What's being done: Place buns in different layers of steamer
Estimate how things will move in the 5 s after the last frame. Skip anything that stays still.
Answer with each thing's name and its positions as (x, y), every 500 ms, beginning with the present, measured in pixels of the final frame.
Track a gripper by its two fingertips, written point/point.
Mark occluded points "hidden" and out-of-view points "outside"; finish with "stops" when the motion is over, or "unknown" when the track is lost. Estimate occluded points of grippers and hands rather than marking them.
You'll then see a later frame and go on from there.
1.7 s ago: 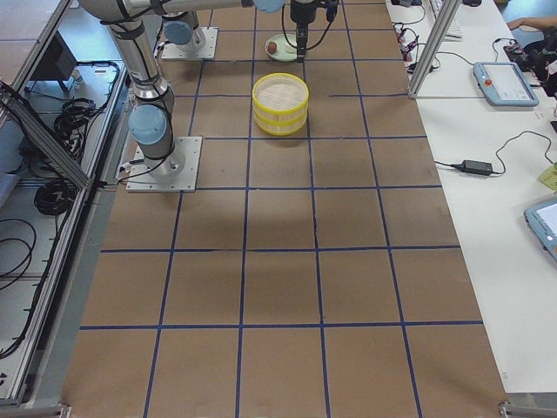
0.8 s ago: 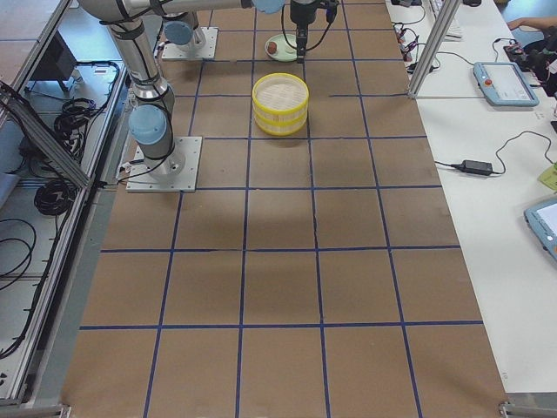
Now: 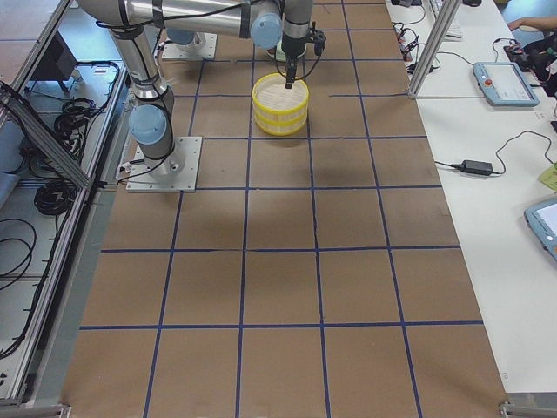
yellow steamer layer: (280, 98) (280, 98) (280, 98) (282, 98) (285, 98) (289, 105) (295, 118) (296, 126) (295, 131) stops
right gripper: (288, 88)/(289, 82) (288, 103)/(289, 96) (288, 118)/(288, 111) (288, 120)/(288, 114) (288, 118)/(288, 113) (291, 125)/(291, 121) (295, 139)/(295, 136) (296, 148)/(296, 145) (294, 154)/(295, 151) (293, 160)/(294, 157) (293, 159)/(294, 155)
left gripper: outside outside (295, 44)/(295, 39) (297, 38)/(297, 34) (300, 30)/(300, 27) (301, 33)/(301, 30) (300, 45)/(300, 40) (298, 57)/(298, 52) (296, 69)/(296, 65) (294, 82)/(294, 77) (298, 76)/(298, 71)

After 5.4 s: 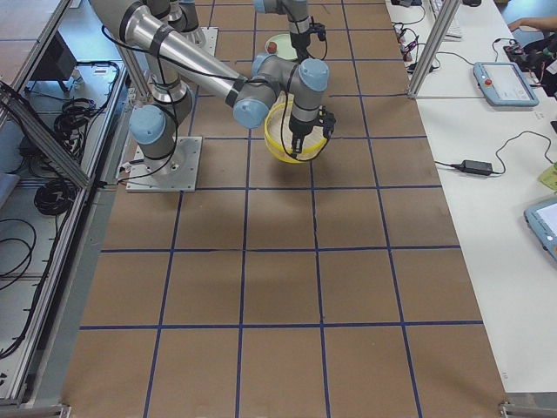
yellow steamer layer: (295, 133) (293, 117) (292, 100) (291, 93) (292, 94) (291, 95) stops
brown bun: (272, 47) hidden hidden hidden hidden hidden hidden hidden hidden (291, 45) (298, 68)
right gripper: (293, 157)/(294, 153) (293, 138)/(293, 134) (293, 119)/(293, 116) (293, 111)/(293, 107) (294, 112)/(294, 109) (293, 115)/(293, 110) (291, 117)/(291, 112) (293, 108)/(293, 102) (296, 91)/(296, 85) (300, 75)/(300, 69) (301, 74)/(301, 68)
left gripper: (302, 69)/(302, 64) (292, 58)/(292, 53) (282, 48)/(282, 43) (278, 44)/(278, 39) (279, 46)/(279, 41) (281, 41)/(281, 37) (283, 35)/(283, 30) (285, 36)/(285, 31) (288, 41)/(288, 37) (291, 46)/(291, 42) (292, 58)/(292, 53)

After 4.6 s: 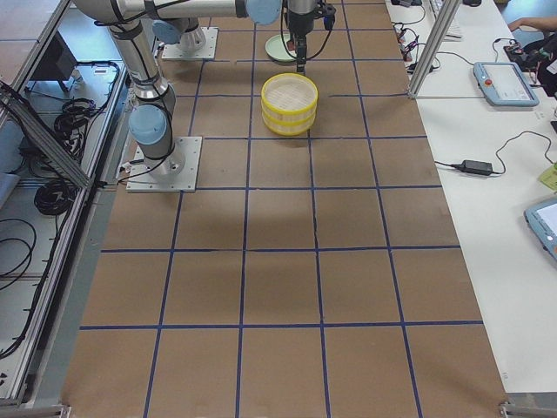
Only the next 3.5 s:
brown bun: (291, 45) (300, 72) (308, 97) stops
left gripper: (292, 47)/(292, 43) (292, 60)/(292, 55) (292, 72)/(292, 66) outside outside outside outside outside

